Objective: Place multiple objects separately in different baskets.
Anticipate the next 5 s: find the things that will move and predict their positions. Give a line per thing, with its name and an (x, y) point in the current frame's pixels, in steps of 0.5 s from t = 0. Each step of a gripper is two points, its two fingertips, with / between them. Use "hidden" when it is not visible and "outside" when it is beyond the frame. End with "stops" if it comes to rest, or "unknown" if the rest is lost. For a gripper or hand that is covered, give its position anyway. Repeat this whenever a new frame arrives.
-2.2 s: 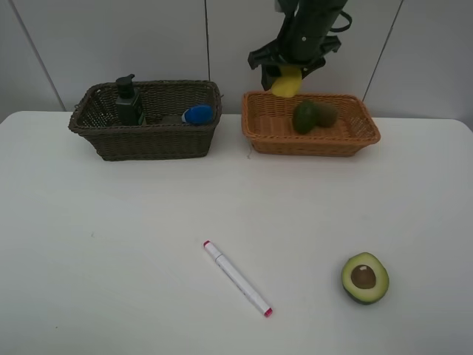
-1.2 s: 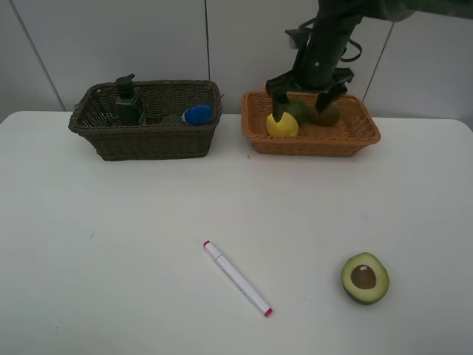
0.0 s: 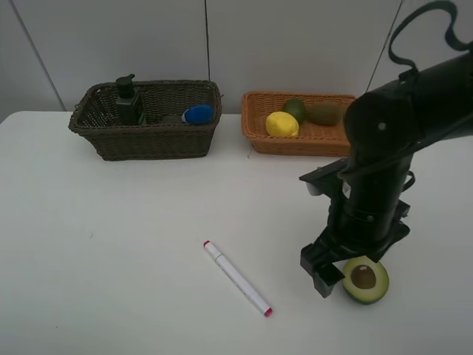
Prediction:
avocado half with pit: (365, 278) (365, 278) (365, 278) (365, 278) (364, 247) (363, 208) (356, 159) (334, 106) (318, 127) (317, 129) hidden
black robot gripper: (324, 297)/(373, 262) (334, 284)/(389, 267) (333, 283)/(390, 269) (331, 284)/(388, 271) (332, 255)/(386, 242) (333, 218)/(384, 204) (330, 169)/(376, 158) (315, 110)/(355, 105) (306, 117)/(348, 116) (301, 119)/(350, 115) (264, 233)/(317, 206)

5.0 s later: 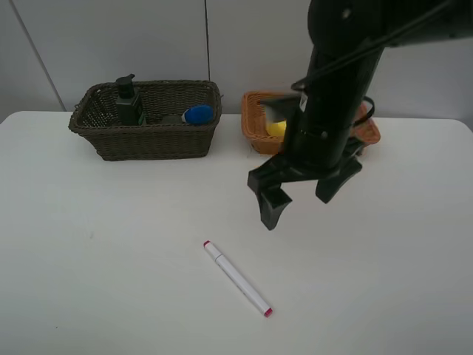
white marker with pink ends: (238, 279) (238, 279) (238, 279) (238, 279) (247, 278) (257, 277) (257, 245) (220, 118) (200, 63) (197, 88) (196, 101)
black robot gripper: (270, 229)/(323, 202) (204, 276)/(258, 249) (200, 278)/(249, 252) (204, 269)/(250, 240) (214, 265)/(248, 242) (226, 260)/(246, 246) (228, 225)/(238, 218) (204, 90)/(213, 88) (183, 28)/(188, 26) (167, 46)/(163, 39) (198, 21)/(196, 11)

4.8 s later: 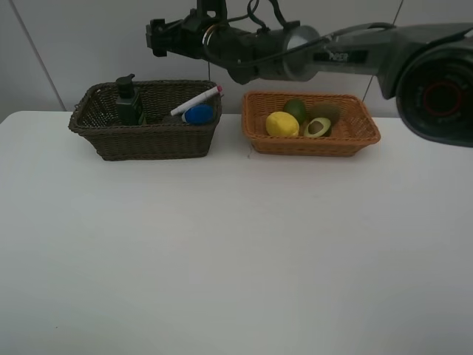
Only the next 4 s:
black robot gripper: (158, 55)/(151, 46) (290, 17)/(335, 17) (392, 64)/(447, 64) outside outside outside outside outside outside

